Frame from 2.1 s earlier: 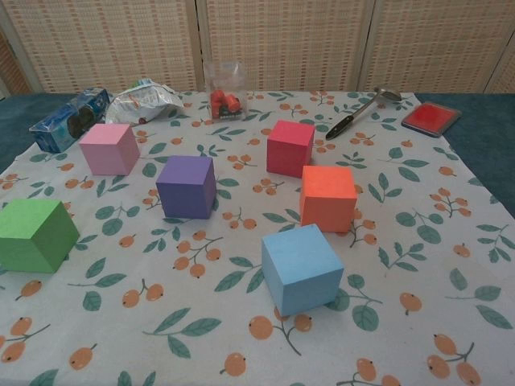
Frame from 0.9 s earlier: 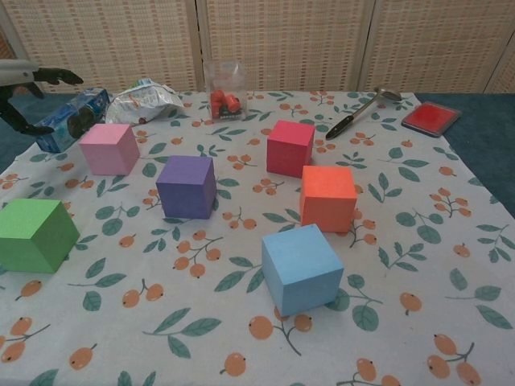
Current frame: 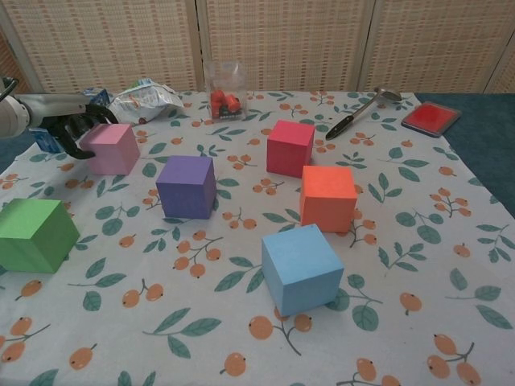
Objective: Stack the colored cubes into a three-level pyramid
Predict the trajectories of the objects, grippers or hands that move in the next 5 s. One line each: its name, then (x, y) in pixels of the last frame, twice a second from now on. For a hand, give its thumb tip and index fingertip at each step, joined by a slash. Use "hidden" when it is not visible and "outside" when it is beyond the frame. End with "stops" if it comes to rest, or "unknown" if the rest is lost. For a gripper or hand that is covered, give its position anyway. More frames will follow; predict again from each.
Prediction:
pink cube: (109, 150) (99, 146) (91, 176) (116, 180) (132, 180) (137, 184) (143, 185) stops
left robot hand: (95, 154)/(117, 125) (84, 151)/(106, 120) (75, 185)/(99, 148) (100, 189)/(123, 151) (117, 188)/(140, 152) (124, 191)/(147, 156) (131, 192)/(153, 157) (133, 193)/(154, 157) (131, 194)/(153, 158) (133, 194)/(156, 157) (133, 196)/(159, 155)

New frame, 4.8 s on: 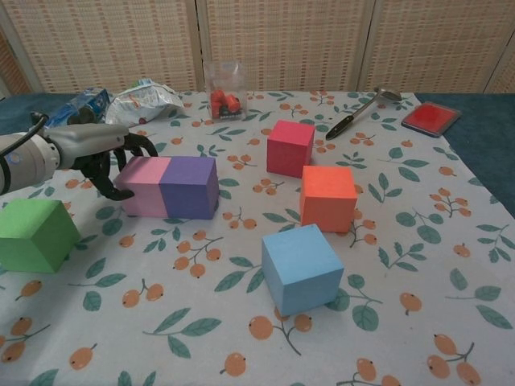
orange cube: (327, 199) (327, 199) (327, 199) (327, 199) (327, 199) (327, 199) (327, 199) (312, 192) (268, 180) (251, 182) (241, 186)
left robot hand: (134, 195)/(158, 157) (131, 199)/(161, 150) (120, 189)/(153, 136) (60, 170)/(96, 122) (9, 167)/(41, 124) (0, 172)/(20, 130) (0, 175)/(22, 133) (0, 172)/(20, 128) stops
right robot hand: outside outside outside outside (409, 187)/(371, 103) (363, 196)/(338, 140) (340, 209)/(324, 164) (318, 204)/(310, 160) (274, 191)/(267, 147) (256, 192)/(250, 151) (247, 196)/(242, 156)

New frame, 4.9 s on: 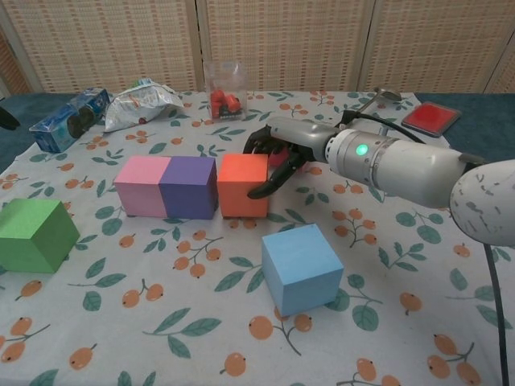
orange cube: (242, 185) (238, 188) (235, 189) (233, 189) (232, 188) (231, 189) stops
left robot hand: (0, 169)/(20, 125) (0, 169)/(20, 125) (0, 169)/(19, 126) (0, 170)/(19, 127) (0, 170)/(19, 128) (0, 170)/(18, 128) (0, 170)/(20, 126) (0, 164)/(20, 120) (0, 166)/(22, 121) (0, 171)/(23, 125) (0, 183)/(20, 131)
right robot hand: (248, 195)/(243, 155) (243, 198)/(239, 158) (240, 198)/(237, 159) (238, 199)/(235, 159) (237, 198)/(234, 159) (236, 200)/(228, 154) (237, 200)/(225, 142) (243, 185)/(226, 116) (260, 174)/(237, 104) (265, 175)/(241, 109) (256, 177)/(234, 111)

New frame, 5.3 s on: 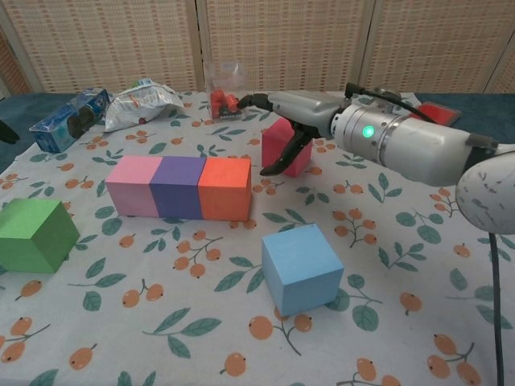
green cube: (32, 236) (32, 236) (32, 234) (34, 211) (66, 135) (116, 134) (145, 142) (148, 146) stops
left robot hand: (0, 197)/(19, 139) (0, 233)/(43, 165) (10, 245)/(57, 182) (20, 221)/(54, 177) (54, 140)/(84, 98) (107, 136)/(134, 99) (138, 145)/(163, 110) (142, 148)/(166, 114) (144, 150)/(167, 116) stops
right robot hand: (261, 173)/(237, 106) (350, 114)/(323, 31) (433, 113)/(410, 23) (488, 120)/(467, 26) outside outside outside outside outside outside outside

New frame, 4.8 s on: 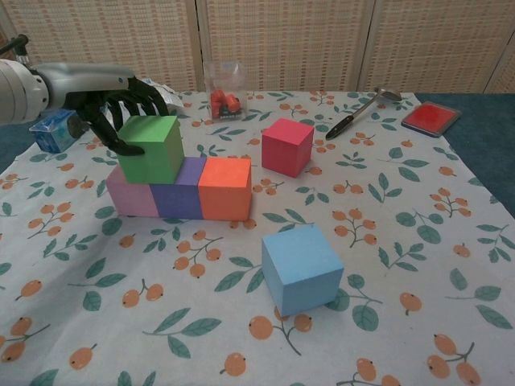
red cube: (287, 147) (287, 147) (287, 147) (287, 147) (287, 147) (287, 147) (287, 147) (287, 147) (287, 148) (288, 139) (281, 129)
left robot hand: (145, 152)/(168, 117) (142, 152)/(166, 117) (143, 154)/(174, 105) (140, 160)/(175, 106) (128, 149)/(163, 87) (58, 148)/(93, 80) (13, 147)/(48, 76) outside outside outside outside
right robot hand: outside outside outside outside outside outside (376, 140)/(362, 76) (308, 152)/(304, 103) (287, 156)/(291, 118) (290, 149)/(289, 112) (290, 141)/(274, 98)

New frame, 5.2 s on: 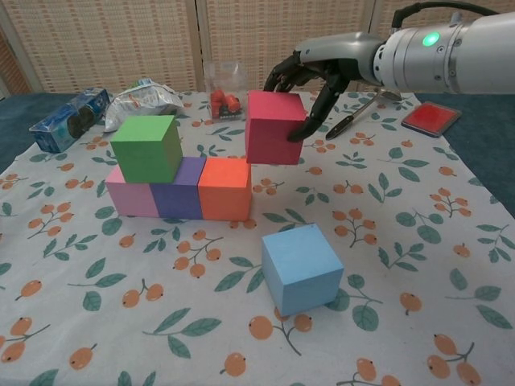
red cube: (275, 128) (231, 140) (212, 141) (204, 143) (200, 146) stops
right robot hand: (288, 138)/(264, 92) (243, 150)/(219, 105) (224, 151)/(204, 107) (214, 153)/(199, 109) (209, 156)/(197, 112) (208, 159)/(196, 115) (204, 160)/(193, 117) (206, 157)/(194, 112) (211, 153)/(197, 104) (219, 154)/(204, 105) (212, 158)/(197, 109)

